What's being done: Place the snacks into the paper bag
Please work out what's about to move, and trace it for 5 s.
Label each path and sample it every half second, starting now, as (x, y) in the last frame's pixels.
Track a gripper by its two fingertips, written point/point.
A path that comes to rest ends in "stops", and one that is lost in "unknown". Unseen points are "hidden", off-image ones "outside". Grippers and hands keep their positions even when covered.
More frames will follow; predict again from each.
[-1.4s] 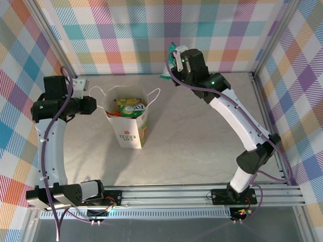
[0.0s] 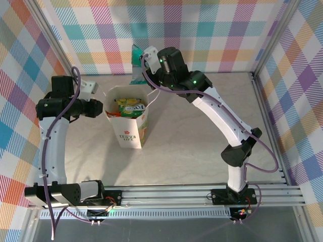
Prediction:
teal snack packet: (140, 65) (134, 73) (128, 82) (124, 90) (127, 97) (129, 99) (130, 100) (130, 100) (130, 100) (135, 100) (145, 100)
white paper bag: (128, 115) (128, 115) (128, 115) (128, 115) (128, 115) (128, 115) (128, 115) (128, 115) (128, 115) (131, 115) (138, 113)
green and yellow snack packet: (131, 108) (131, 108) (131, 108) (131, 108) (131, 109) (132, 111) (132, 111) (132, 111) (132, 111) (136, 111) (145, 112)
orange snack packet: (116, 115) (116, 115) (116, 115) (116, 115) (116, 115) (116, 115) (116, 115) (116, 115) (116, 115) (120, 114) (130, 110)
robot's left gripper: (97, 107)/(101, 107) (96, 107)/(101, 108) (96, 107)/(101, 108) (96, 107)/(101, 108) (96, 107)/(101, 108) (96, 108)/(101, 108) (95, 107)/(100, 108) (92, 100)/(100, 101) (94, 97)/(101, 97) (104, 93)/(104, 93) (124, 82)/(124, 82)
robot's right gripper: (145, 72)/(147, 71) (139, 76)/(140, 74) (130, 86)/(132, 84) (132, 88)/(133, 85) (131, 93)/(132, 87) (127, 108)/(129, 97) (126, 92)/(131, 84) (156, 85)/(171, 78) (149, 96)/(161, 94) (151, 90)/(152, 89) (161, 74)/(163, 74)

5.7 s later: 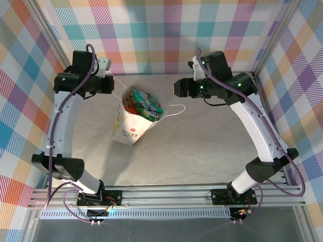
teal snack packet: (147, 101) (145, 101) (144, 100) (145, 101) (139, 99) (151, 95) (153, 96) stops
white paper bag: (139, 113) (138, 113) (138, 113) (138, 113) (138, 113) (149, 108) stops
green and yellow snack packet: (147, 112) (145, 111) (144, 111) (145, 111) (144, 107) (155, 103) stops
orange snack packet: (131, 110) (129, 110) (129, 109) (129, 110) (128, 111) (139, 107) stops
robot's left gripper: (111, 85)/(111, 85) (106, 88)/(107, 88) (105, 88)/(106, 88) (106, 89)/(107, 89) (110, 86)/(111, 86) (123, 81)/(124, 81) (127, 88)/(130, 88) (110, 87)/(121, 89) (94, 114)/(106, 114) (98, 118)/(109, 116) (101, 120)/(117, 118)
robot's right gripper: (175, 90)/(187, 89) (170, 104)/(182, 106) (170, 108)/(182, 112) (168, 106)/(169, 106) (164, 90)/(164, 90) (169, 84)/(169, 84) (171, 86)/(179, 88) (178, 84)/(197, 85) (208, 104)/(227, 107) (213, 113)/(230, 117) (214, 115)/(231, 116)

